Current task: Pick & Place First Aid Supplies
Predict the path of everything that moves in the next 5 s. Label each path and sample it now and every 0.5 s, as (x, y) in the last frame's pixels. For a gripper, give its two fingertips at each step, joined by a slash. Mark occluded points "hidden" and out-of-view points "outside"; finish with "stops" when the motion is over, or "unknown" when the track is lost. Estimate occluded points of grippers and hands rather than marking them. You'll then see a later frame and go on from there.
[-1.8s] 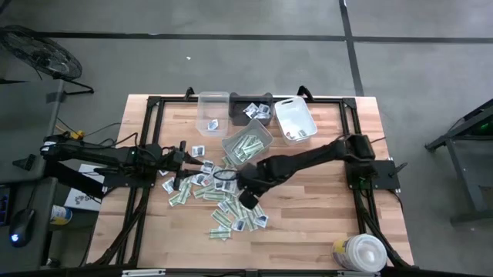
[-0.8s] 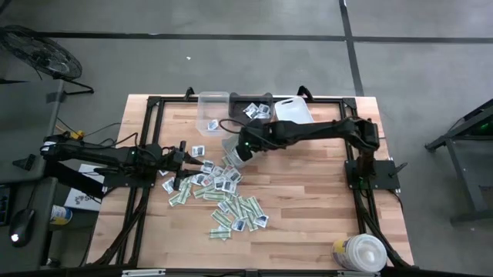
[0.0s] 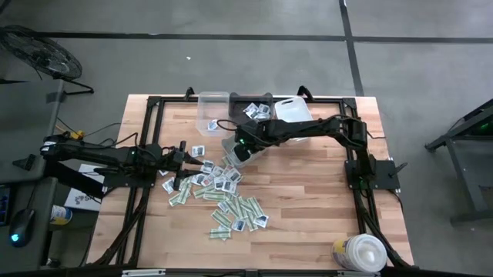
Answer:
robot's right gripper: (251, 146)/(252, 145) (248, 153)/(252, 150) (258, 186)/(258, 180) (254, 198)/(253, 191) (253, 201)/(252, 195) (253, 202)/(252, 196) (253, 199)/(253, 199) (254, 197)/(254, 197) (250, 191)/(250, 191) (247, 159)/(247, 159) (252, 141)/(252, 141)

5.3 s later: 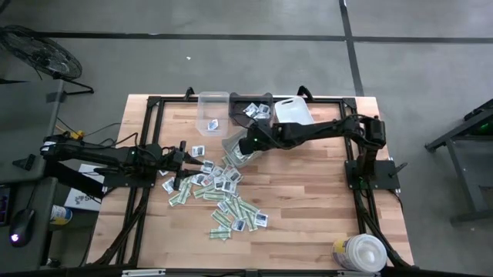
robot's right gripper: (251, 144)/(251, 144) (252, 143)/(253, 143) (248, 147)/(253, 145) (253, 181)/(256, 176) (265, 215)/(266, 208) (259, 229)/(258, 221) (260, 228)/(259, 221) (261, 229)/(260, 222) (262, 228)/(262, 222) (263, 225)/(263, 225) (259, 223)/(259, 223)

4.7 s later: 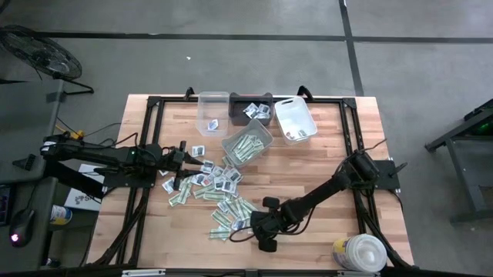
robot's left gripper: (204, 164)/(203, 171) (203, 164)/(203, 171) (203, 164)/(203, 171) (203, 164)/(203, 171) (204, 163)/(203, 170) (205, 165)/(205, 169) (215, 167)/(215, 169) (226, 171)/(226, 173) stops
robot's right gripper: (262, 226)/(262, 226) (257, 220)/(257, 220) (253, 215)/(253, 215) (240, 215)/(240, 215) (238, 213)/(238, 213) (234, 199)/(234, 199) (231, 185)/(231, 185) (233, 183)/(233, 183) (231, 182)/(231, 182) (227, 178)/(227, 178) (226, 177)/(226, 177)

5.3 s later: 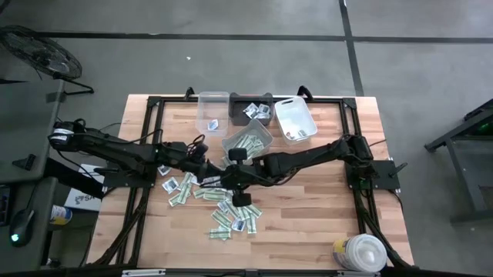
blue and white square packet: hidden (228, 168) (225, 141) (212, 123) (209, 124) (206, 126) stops
robot's left gripper: (225, 172)/(225, 172) (226, 166)/(226, 166) (223, 137)/(223, 137) (210, 120)/(210, 120) (203, 118)/(203, 118) (204, 116)/(208, 118) (198, 128)/(201, 132) (195, 138)/(197, 143) (194, 137)/(197, 142) (194, 139)/(198, 144) (195, 147)/(198, 152)
robot's right gripper: (226, 178)/(225, 178) (234, 185)/(236, 173) (239, 178)/(242, 166) (240, 177)/(243, 165) (240, 175)/(243, 163) (241, 173)/(243, 162) (260, 172)/(262, 160) (274, 169)/(278, 160) (288, 163)/(291, 157) (300, 163)/(301, 157) (303, 165)/(305, 158)

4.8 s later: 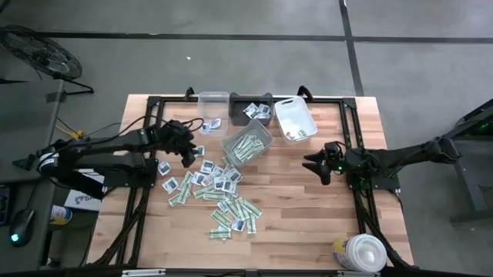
robot's left gripper: (196, 146)/(199, 151) (197, 151)/(198, 156) (194, 149)/(195, 155) (196, 150)/(196, 156) (196, 152)/(196, 158) (193, 154)/(194, 161) (193, 158)/(193, 159) (189, 158)/(189, 158) (196, 152)/(196, 152) (216, 124)/(216, 124) (236, 105)/(236, 105)

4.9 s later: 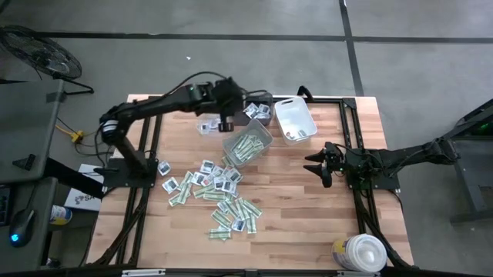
robot's left gripper: (234, 105)/(234, 105) (240, 107)/(240, 107) (243, 107)/(243, 109) (233, 108)/(233, 114) (207, 124)/(208, 130) (177, 149)/(181, 155) (174, 161)/(178, 166) (176, 169)/(179, 174) (171, 166)/(176, 176) (168, 161)/(173, 171) (166, 159)/(172, 169)

